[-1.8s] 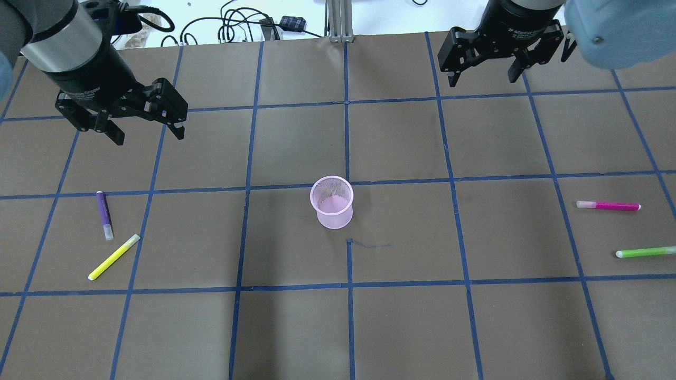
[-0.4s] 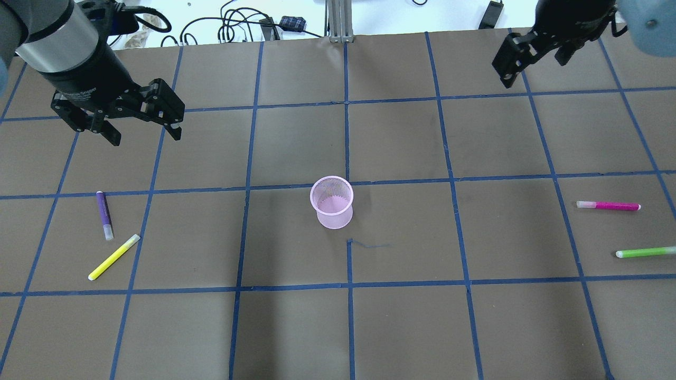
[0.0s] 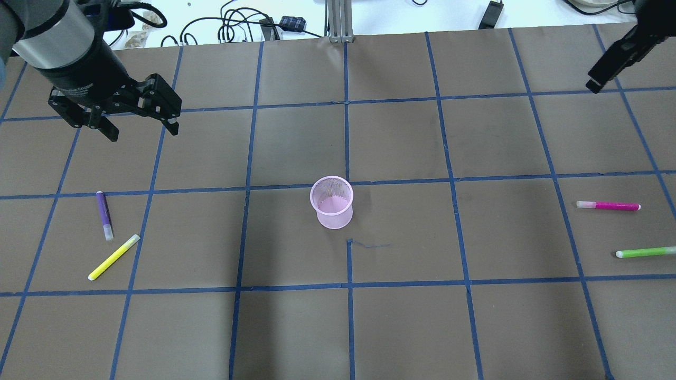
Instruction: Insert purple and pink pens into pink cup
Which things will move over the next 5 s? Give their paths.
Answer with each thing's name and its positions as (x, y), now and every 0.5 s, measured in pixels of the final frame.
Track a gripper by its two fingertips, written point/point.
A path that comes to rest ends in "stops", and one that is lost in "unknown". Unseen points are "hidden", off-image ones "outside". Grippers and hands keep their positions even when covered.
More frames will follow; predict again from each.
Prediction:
pink pen: (608, 206) (608, 206) (608, 206) (608, 206) (608, 206) (608, 206) (608, 206) (610, 204) (589, 185) (565, 163) (526, 154)
robot's left gripper: (120, 137)/(175, 131) (90, 133)/(144, 123) (43, 151)/(94, 135) (46, 168)/(91, 152) (56, 186)/(97, 172) (61, 195)/(99, 182) (72, 201)/(107, 185) (79, 202)/(112, 187) (87, 202)/(110, 190) (94, 200)/(106, 194) (94, 197)/(101, 193)
robot's right gripper: (591, 88)/(631, 59) (636, 112)/(646, 72) (650, 181)/(645, 144) (639, 203)/(627, 168) (633, 214)/(619, 179) (631, 219)/(616, 187) (622, 215)/(612, 194) (620, 206)/(616, 198) (627, 191)/(624, 184) (594, 163)/(591, 156) (521, 155)/(518, 147)

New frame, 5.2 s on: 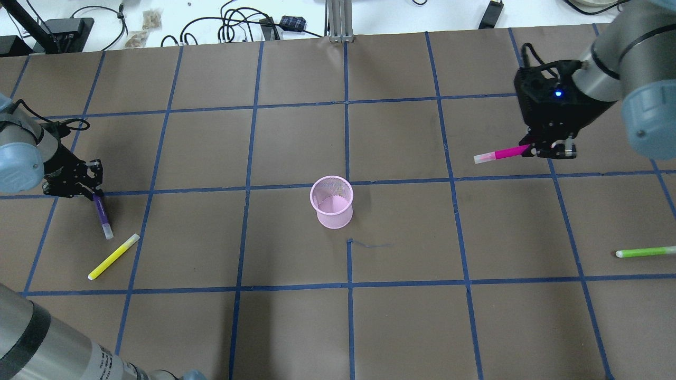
pink pen: (506, 153) (428, 164) (349, 175) hidden (338, 199) stops
purple pen: (102, 215) (90, 190) (77, 164) (78, 159) (89, 156) (131, 130) (218, 113) (298, 141) (321, 168) (323, 180) (324, 184)
robot's left gripper: (88, 189)/(94, 186) (65, 162)/(72, 159) (66, 138)/(74, 135) (69, 136)/(77, 133) (81, 132)/(89, 130) (118, 106)/(126, 104) (207, 84)/(216, 82) (287, 110)/(294, 107) (306, 137)/(313, 134) (306, 149)/(314, 146) (307, 153)/(315, 150)
robot's right gripper: (485, 158)/(483, 150) (413, 161)/(413, 152) (370, 177)/(370, 169) (354, 192)/(354, 184) (354, 194)/(354, 160) (397, 151)/(402, 107) (453, 113)/(470, 68) (449, 105)/(489, 72) (441, 101)/(493, 84) (438, 97)/(494, 93) (437, 98)/(493, 94)

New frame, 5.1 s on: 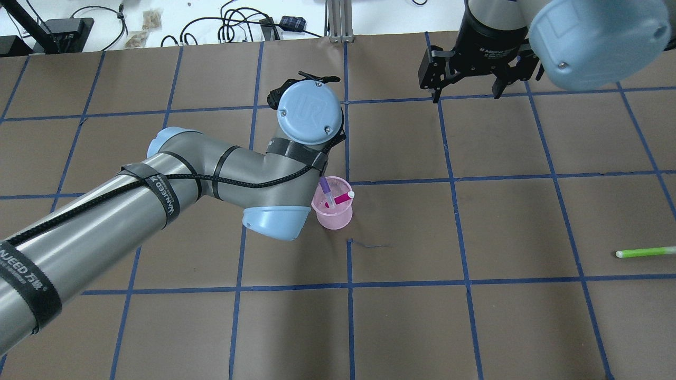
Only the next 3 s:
robot's left gripper: (307, 153)/(315, 150) (297, 158)/(328, 147) (290, 155)/(329, 140) (259, 130)/(301, 124) (227, 124)/(270, 118) (205, 131)/(251, 131) (172, 137)/(220, 139)

